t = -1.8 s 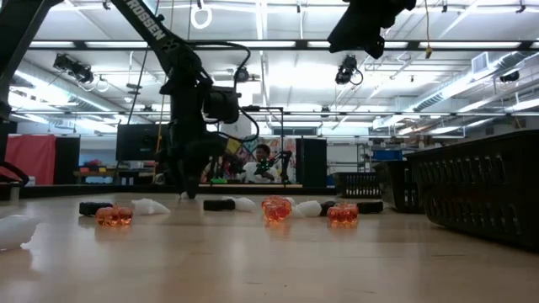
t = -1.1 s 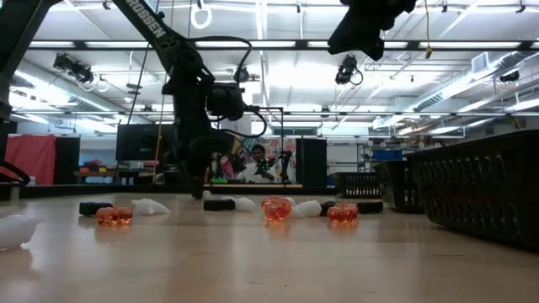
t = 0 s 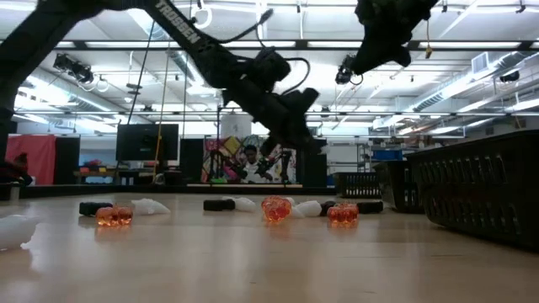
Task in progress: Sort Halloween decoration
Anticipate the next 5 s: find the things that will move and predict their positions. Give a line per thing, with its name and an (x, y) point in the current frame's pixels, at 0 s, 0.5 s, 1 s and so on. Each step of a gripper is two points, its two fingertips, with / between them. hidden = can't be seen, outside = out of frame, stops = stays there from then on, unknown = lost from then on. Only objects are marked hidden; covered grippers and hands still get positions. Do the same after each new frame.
robot's left gripper: (318, 152)/(319, 151) (354, 159)/(355, 159) (354, 172)/(356, 171) (352, 155)/(359, 152) (353, 135)/(359, 133) (335, 124)/(336, 123) (256, 112)/(256, 111) (189, 126)/(188, 124) (171, 124)/(171, 122) (150, 124)/(150, 123) (154, 114)/(155, 112)
robot's right gripper: (351, 69)/(354, 73) (361, 39)/(364, 46) (364, 34)/(367, 40) (369, 30)/(372, 36) (382, 25)/(382, 34) (393, 10)/(391, 21) (344, 54)/(342, 63) (264, 123)/(266, 130) (217, 166)/(220, 171) (237, 200)/(233, 197) (236, 203)/(231, 200)

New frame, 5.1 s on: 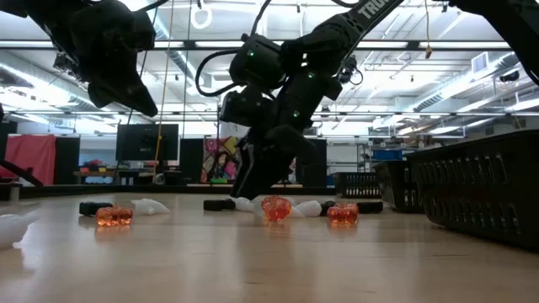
black Halloween figurine: hidden (227, 201) (237, 178) hidden hidden hidden hidden hidden hidden hidden hidden
robot's left gripper: (154, 114)/(154, 112) (153, 115)/(153, 113) (152, 117)/(152, 115) (171, 115)/(171, 114) (181, 111)/(182, 110) (184, 108)/(184, 108) (184, 108)/(184, 108) (189, 74)/(188, 71) (162, 38)/(160, 34) (157, 60)/(156, 57) (170, 105)/(171, 102)
robot's right gripper: (235, 202)/(230, 200) (237, 203)/(236, 203) (240, 176)/(240, 176) (315, 89)/(314, 90) (508, 97)/(505, 99) outside outside outside (308, 35)/(313, 59) (240, 97)/(243, 107) (282, 152)/(277, 158)

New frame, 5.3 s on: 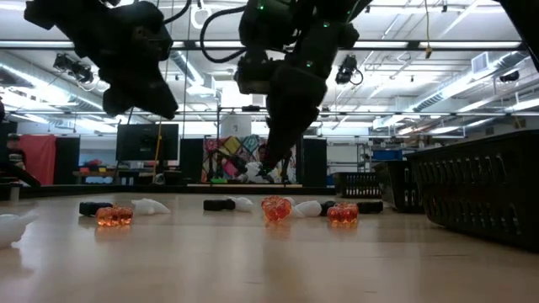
white ghost figurine: (285, 202) (285, 202) (290, 201) (296, 202) (301, 202) (304, 202) (306, 202) (307, 202) (308, 202) (309, 202) (313, 201)
robot's left gripper: (170, 118)/(173, 109) (144, 109)/(143, 96) (132, 110)/(131, 98) stops
robot's right gripper: (264, 163)/(264, 167) (267, 183)/(289, 190) (271, 204)/(292, 204) (284, 213)/(300, 210) (295, 215)/(303, 212) (296, 210)/(303, 207) (293, 198)/(296, 199) (294, 183)/(296, 186) (319, 190)/(301, 188) (319, 203)/(299, 200) (316, 212)/(302, 209)

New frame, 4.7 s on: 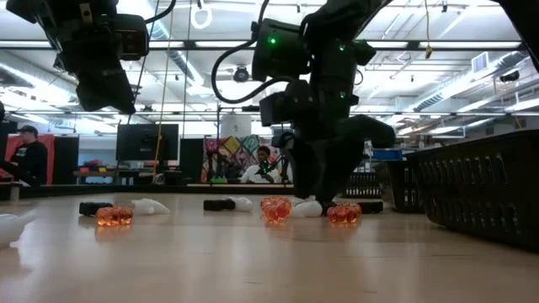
white ghost figurine: (310, 201) (315, 200) (322, 199) (330, 172) (339, 144) (359, 147) hidden hidden hidden hidden hidden
robot's left gripper: (130, 112)/(129, 100) (130, 112)/(129, 100) (130, 112)/(129, 100) (130, 112)/(129, 100) (130, 112)/(129, 100) (133, 112)/(133, 100) (138, 112)/(139, 101) (143, 110)/(145, 99) (146, 109)/(149, 98) (147, 109)/(151, 98) (151, 109)/(154, 100)
robot's right gripper: (318, 212)/(299, 207) (314, 212)/(306, 210) (311, 211)/(306, 210) (306, 182)/(302, 181) (334, 141)/(333, 140) (356, 148)/(357, 147) (384, 173)/(385, 172) (384, 180)/(386, 180) (379, 182)/(381, 182) (377, 197)/(379, 197) (377, 188)/(383, 189)

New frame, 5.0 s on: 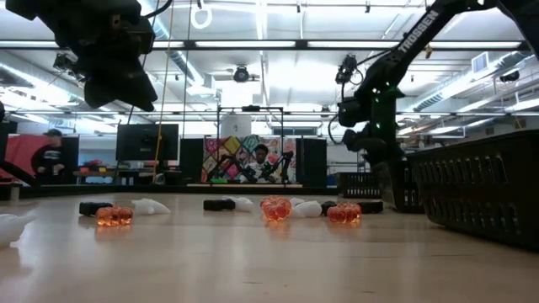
translucent orange pumpkin: (342, 214) (342, 214) (342, 214) (342, 214) (342, 214) (343, 214) (345, 215) (341, 200) (327, 162) (353, 132) hidden
robot's left gripper: (151, 109)/(154, 100) (147, 108)/(148, 98) (140, 112)/(138, 103) (132, 119)/(129, 111) (130, 120)/(126, 113) stops
robot's right gripper: (377, 188)/(383, 189) (345, 154)/(352, 157) (305, 126)/(310, 134) (307, 139)/(307, 153) (327, 178)/(315, 185) (347, 219)/(325, 215) (355, 229)/(336, 224) (345, 222)/(333, 219) (320, 168)/(311, 168) (367, 135)/(358, 139) (399, 137)/(389, 140)

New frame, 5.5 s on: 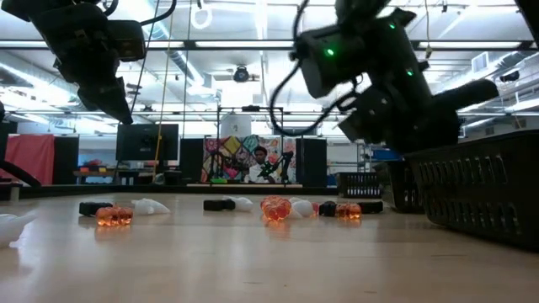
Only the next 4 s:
robot's right gripper: (448, 188)/(436, 189) (460, 193)/(443, 195) (398, 131)/(390, 138) (306, 133)/(302, 141) (283, 161)/(279, 167) (254, 175)/(251, 178) (278, 212)/(272, 210) (270, 214)/(266, 212) (269, 204)/(268, 203)

